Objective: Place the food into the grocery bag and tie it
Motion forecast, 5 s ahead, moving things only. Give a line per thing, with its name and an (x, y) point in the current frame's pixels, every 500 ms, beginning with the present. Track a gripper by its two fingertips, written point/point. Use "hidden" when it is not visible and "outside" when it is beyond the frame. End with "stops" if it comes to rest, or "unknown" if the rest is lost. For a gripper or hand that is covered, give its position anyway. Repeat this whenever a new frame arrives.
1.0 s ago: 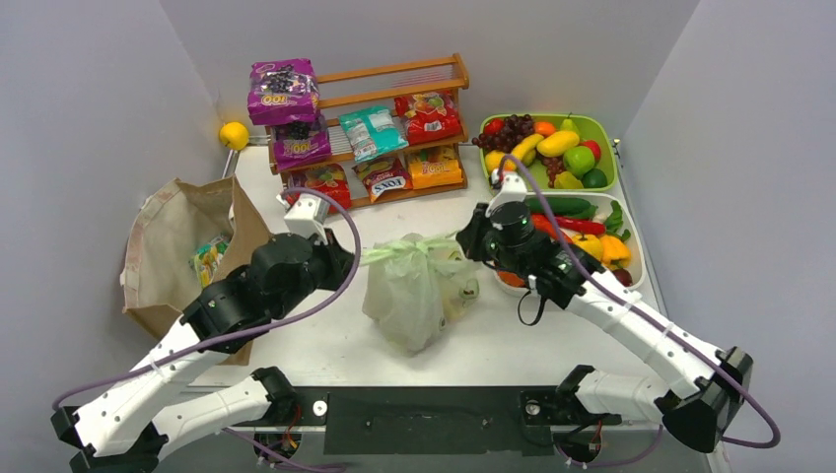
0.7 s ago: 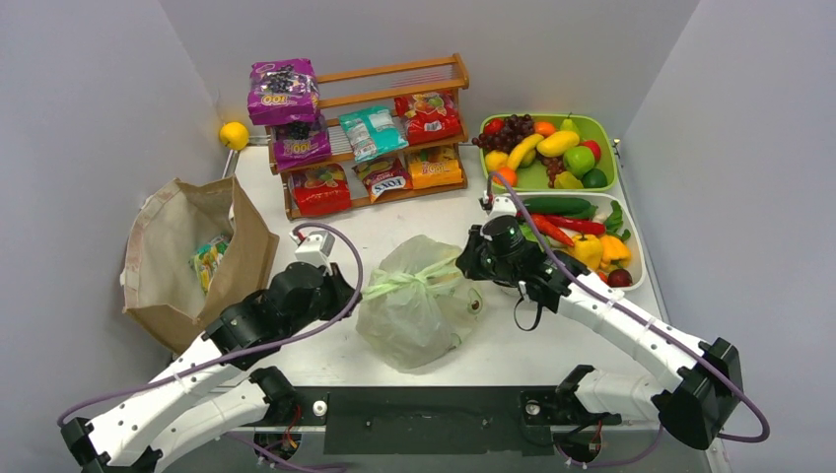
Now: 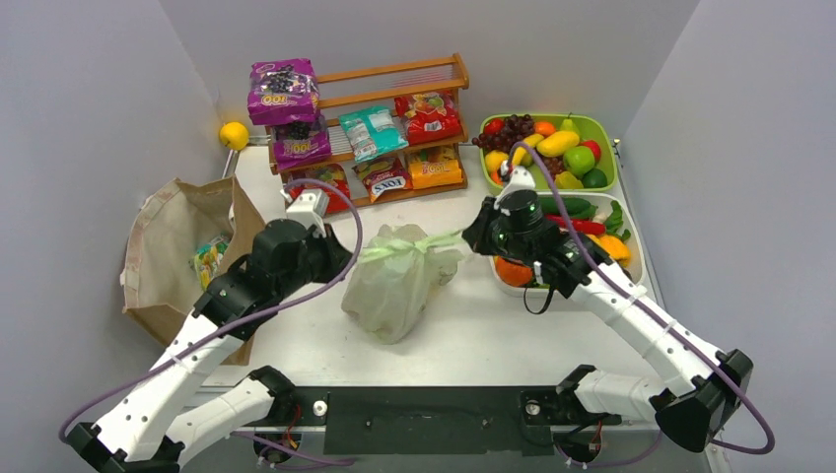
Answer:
light green plastic bag: (397, 281) (398, 285) (398, 285) (397, 286) (397, 288) (396, 290) (397, 290) (385, 277) (347, 243) (286, 201) (236, 168)
robot's left gripper: (349, 255)/(351, 255) (318, 277)/(340, 277) (337, 232)/(369, 248) (396, 245)/(425, 273) (408, 248)/(438, 275) (415, 271)/(420, 275) (407, 270)/(409, 272) (394, 235)/(397, 237) (326, 194)/(329, 195) (251, 146)/(255, 147) (179, 97)/(183, 97)
robot's right gripper: (467, 233)/(469, 233) (468, 234)/(471, 234) (455, 231)/(458, 231) (459, 236)/(461, 236) (460, 238)/(462, 238) (459, 240)/(461, 239) (454, 241)/(482, 239) (461, 229)/(490, 229) (480, 227)/(512, 230) (481, 236)/(514, 238) (482, 240)/(514, 243)

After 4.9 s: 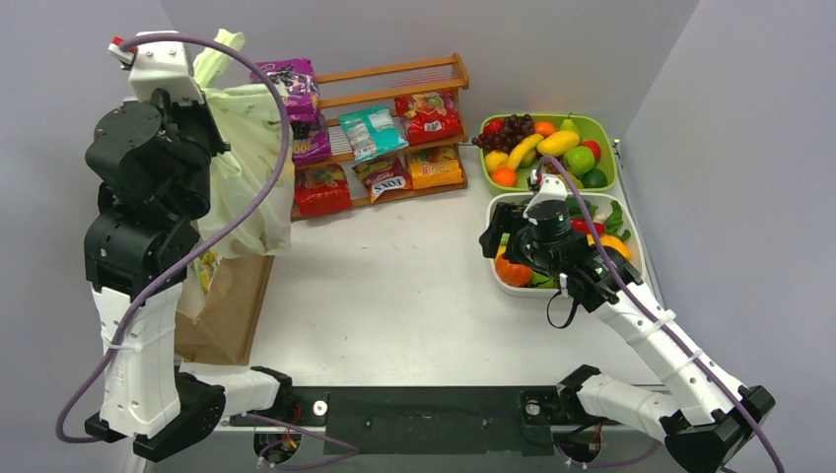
light green plastic bag: (240, 165) (198, 197) (182, 220) (211, 241) (210, 248) (203, 247) (195, 248) (185, 251) stops
robot's left gripper: (191, 101)/(195, 100) (109, 126)/(114, 125) (105, 151)/(109, 149) (175, 209)/(178, 207) (177, 234)/(183, 230) (158, 227)/(195, 199) (215, 261)/(245, 245) (203, 286)/(238, 258) (191, 279)/(228, 245) (205, 222)/(250, 199) (325, 221)/(367, 225)
robot's right gripper: (482, 239)/(514, 242) (480, 245)/(511, 247) (474, 251)/(506, 252) (465, 258)/(496, 257) (464, 261)/(495, 260) (464, 263)/(495, 263) (459, 266)/(489, 265) (459, 266)/(490, 265) (461, 265)/(492, 264) (457, 239)/(490, 237) (476, 199)/(519, 203)

